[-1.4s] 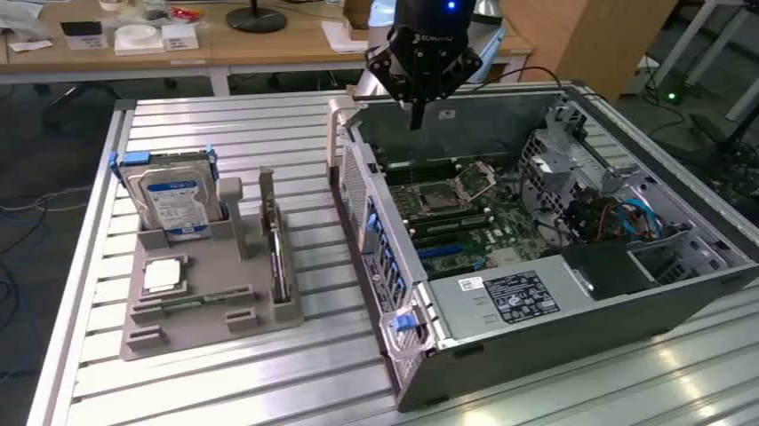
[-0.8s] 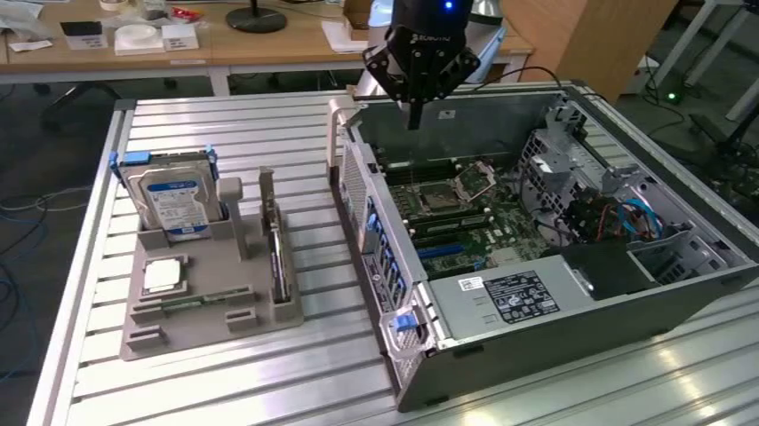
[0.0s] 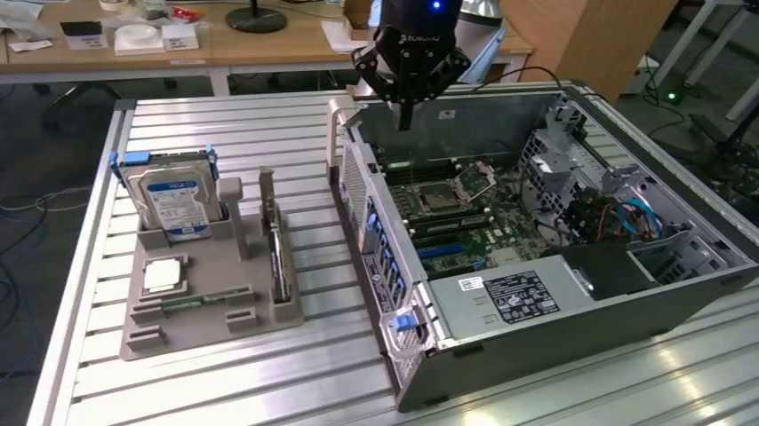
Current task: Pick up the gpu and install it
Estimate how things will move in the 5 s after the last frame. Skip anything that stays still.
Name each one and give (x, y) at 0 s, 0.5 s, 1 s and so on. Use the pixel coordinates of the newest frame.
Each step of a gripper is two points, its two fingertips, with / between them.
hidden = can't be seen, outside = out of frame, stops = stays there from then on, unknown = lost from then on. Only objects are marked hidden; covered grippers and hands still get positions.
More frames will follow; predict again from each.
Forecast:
gripper: (400, 125)/(400, 125) (394, 126)/(394, 126) (389, 126)/(389, 126) (383, 127)/(383, 127) (376, 127)/(376, 127) (370, 128)/(369, 128) (361, 129)/(361, 129) (353, 129)/(352, 129) (344, 130)/(344, 130) (334, 131)/(334, 131) (325, 132)/(324, 132)

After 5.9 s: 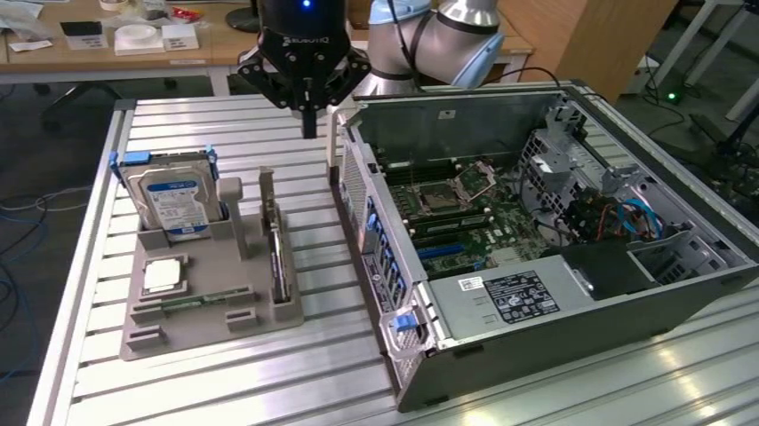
gripper: (308, 133)/(307, 133) (298, 134)/(298, 134) (289, 135)/(288, 135) (280, 136)/(279, 136) (271, 137)/(270, 137) (262, 138)/(261, 138) (253, 138)/(252, 138) (250, 139)/(250, 139) stops

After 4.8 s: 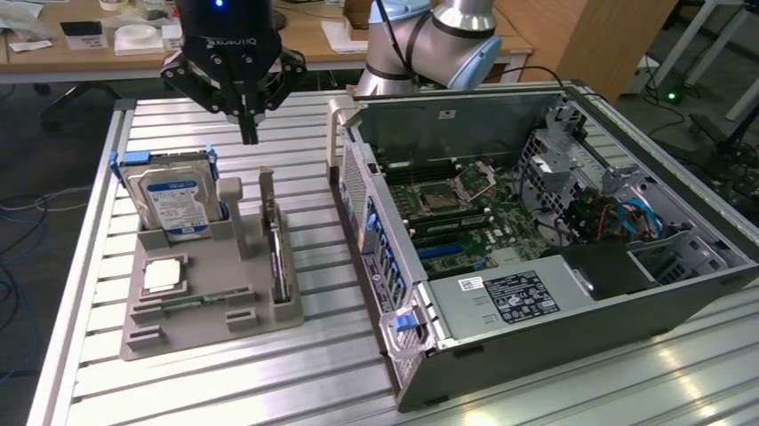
gripper: (251, 139)/(249, 139) (261, 138)/(239, 139) (269, 137)/(230, 139) (275, 135)/(223, 137) (277, 134)/(219, 138) (276, 140)/(219, 145) (278, 150)/(218, 155) (280, 154)/(215, 159) (281, 160)/(218, 165) (284, 166)/(222, 171) (285, 171)/(224, 177)

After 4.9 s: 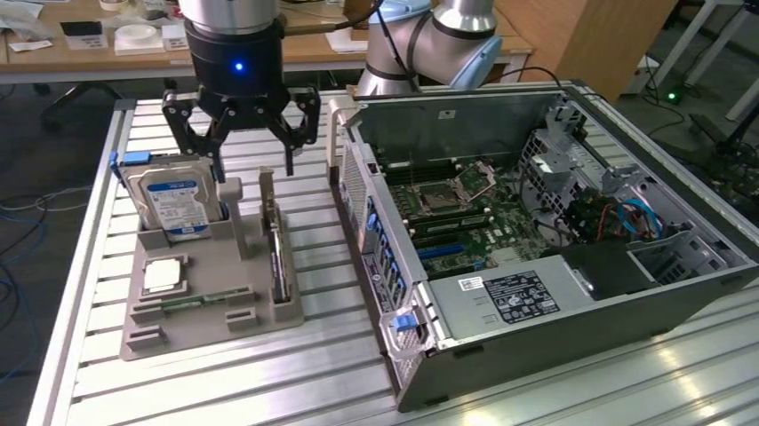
gripper: (285, 171)/(224, 176) (286, 175)/(225, 182) (286, 181)/(226, 189) (287, 188)/(228, 195) (287, 193)/(229, 198) (288, 197)/(230, 202) (288, 203)/(231, 208) (289, 212)/(232, 217) (290, 217)/(233, 222) (291, 222)/(235, 228) (292, 227)/(238, 232)

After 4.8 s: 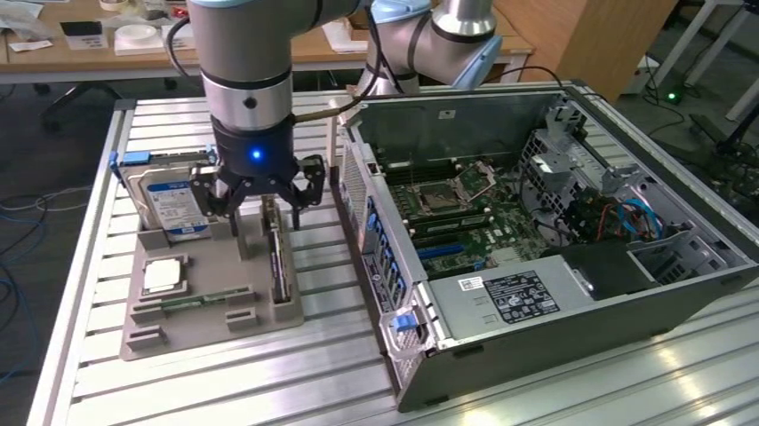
gripper: (292, 225)/(237, 231) (293, 230)/(238, 235) (293, 235)/(240, 240) (294, 240)/(241, 246) (295, 244)/(242, 251) (295, 248)/(243, 255) (295, 252)/(244, 259) (297, 255)/(247, 262) stops

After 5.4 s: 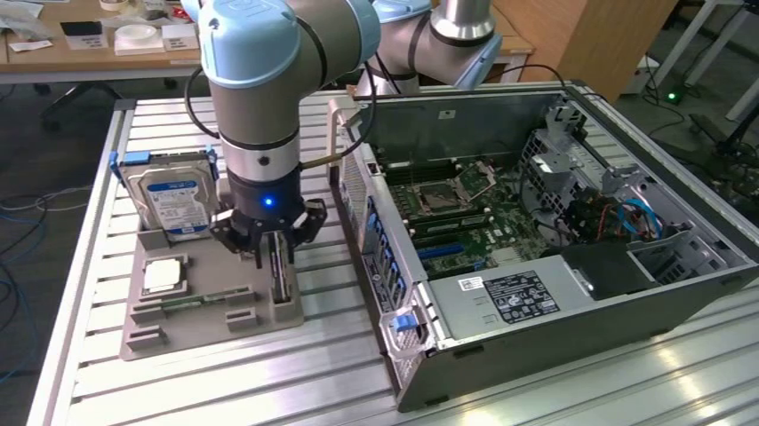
gripper: (291, 259)/(256, 264) (285, 260)/(262, 264) (285, 260)/(262, 264) (285, 260)/(263, 263) (283, 261)/(266, 263) (282, 261)/(268, 263) (282, 261)/(268, 263) (282, 261)/(268, 263) (281, 260)/(267, 262) (281, 253)/(266, 255) (280, 243)/(265, 245)

